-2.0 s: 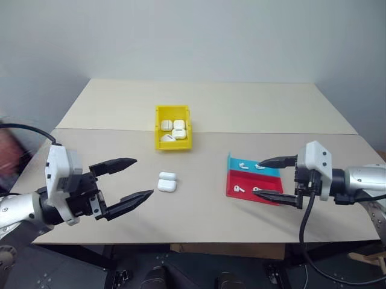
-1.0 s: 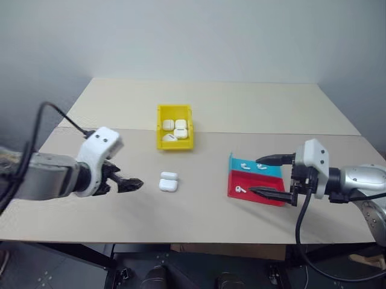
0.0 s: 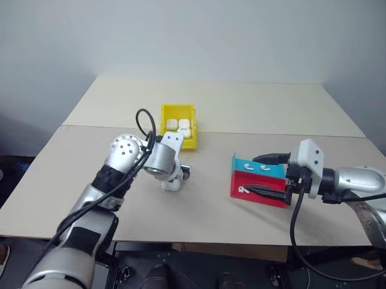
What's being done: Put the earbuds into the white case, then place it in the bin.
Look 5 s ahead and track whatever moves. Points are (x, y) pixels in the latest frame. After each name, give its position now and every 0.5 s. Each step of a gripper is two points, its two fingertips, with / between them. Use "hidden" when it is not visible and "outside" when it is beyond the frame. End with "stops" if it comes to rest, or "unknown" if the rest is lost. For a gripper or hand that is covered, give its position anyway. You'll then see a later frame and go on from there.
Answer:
white earbud charging case: (171, 181) (171, 181) (171, 181) (141, 157) (173, 138) (195, 163) (212, 154) (215, 152) (213, 154) (212, 157) (215, 153)
white earbud: (243, 190) (243, 190) (243, 190) (243, 190) (243, 190) (243, 190) (243, 190) (243, 190) (243, 190) (243, 190) (264, 134)
left gripper: (163, 178)/(186, 177) (160, 184)/(184, 183) (162, 185)/(180, 184) (136, 161)/(152, 164) (169, 134)/(186, 149) (194, 153)/(204, 181) (214, 145)/(224, 173) (217, 144)/(228, 171) (215, 147)/(225, 173) (214, 149)/(224, 174) (217, 146)/(227, 171)
right gripper: (252, 160)/(243, 187) (251, 160)/(242, 187) (250, 161)/(240, 189) (251, 164)/(242, 192) (254, 166)/(245, 193) (261, 163)/(255, 190) (249, 169)/(243, 190) (243, 179)/(240, 193) (242, 184)/(240, 194) (242, 186)/(240, 193) (265, 131)/(258, 137)

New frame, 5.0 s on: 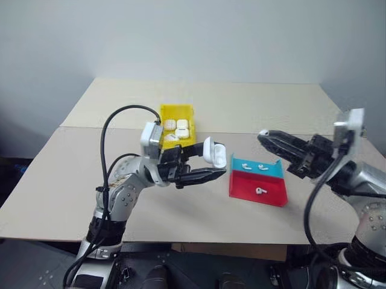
white earbud: (264, 134) (228, 134) (229, 132) (221, 140) (222, 144) (223, 144) (223, 140) stops
right gripper: (265, 131)/(258, 137) (230, 131)/(222, 138) (231, 128)/(222, 136) (223, 135)/(215, 144) (226, 135)/(218, 149) (231, 131)/(220, 154) (236, 128)/(235, 131) (229, 138)/(228, 141) (229, 140)/(229, 143) (228, 140)/(227, 142) (232, 140)/(231, 143)

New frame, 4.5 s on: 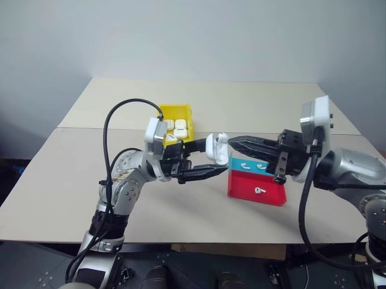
white earbud charging case: (217, 150) (217, 150) (217, 151) (217, 151) (218, 151) (218, 151) (216, 152) (210, 156) (206, 160) (203, 163) (201, 163)
white earbud: (223, 139) (222, 140) (222, 140) (222, 140) (223, 141) (222, 142) (220, 147) (214, 151) (210, 154) (206, 158) (204, 158)
left gripper: (218, 142)/(228, 168) (218, 143)/(228, 168) (218, 143)/(228, 169) (218, 143)/(228, 169) (218, 144)/(229, 170) (218, 144)/(229, 170) (217, 145)/(227, 170) (211, 148)/(220, 173) (207, 151)/(217, 176) (203, 155)/(214, 179) (201, 155)/(212, 179)
right gripper: (228, 140)/(227, 142) (232, 140)/(231, 143) (235, 141)/(235, 143) (238, 135)/(237, 137) (230, 131)/(230, 134) (227, 135)/(226, 137) (228, 136)/(228, 139) (243, 131)/(242, 134) (243, 144)/(242, 150) (244, 157)/(242, 166) (243, 162)/(242, 168)

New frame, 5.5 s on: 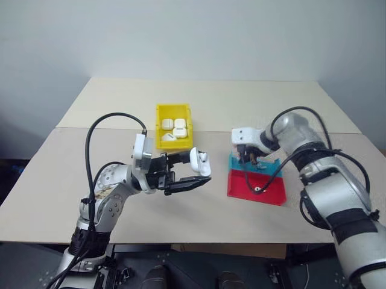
white earbud charging case: (200, 163) (204, 154) (212, 149) (214, 149) (217, 151) (216, 152) (215, 152) (236, 158) (234, 160) (206, 135) (174, 107)
white earbud: (203, 157) (207, 149) hidden (218, 144) (220, 145) (220, 146) (219, 147) (239, 153) hidden hidden hidden
white earbud: (243, 161) (241, 120) (214, 144) (220, 150) (223, 151) (222, 154) (221, 157) (241, 164) hidden hidden hidden
left gripper: (201, 154)/(211, 178) (204, 146)/(214, 171) (212, 142)/(221, 166) (215, 143)/(224, 167) (217, 143)/(227, 168) (217, 144)/(227, 169) (216, 144)/(226, 169) (236, 149)/(245, 174) (233, 152)/(242, 175) (202, 130)/(214, 144) (167, 106)/(184, 108)
right gripper: (242, 158)/(241, 163) (244, 116)/(237, 123) (217, 141)/(210, 149) (222, 146)/(215, 155) (226, 146)/(218, 156) (227, 148)/(220, 160) (230, 149)/(224, 168) (220, 133)/(219, 136) (223, 149)/(223, 152) (232, 145)/(232, 147) (236, 137)/(236, 139)

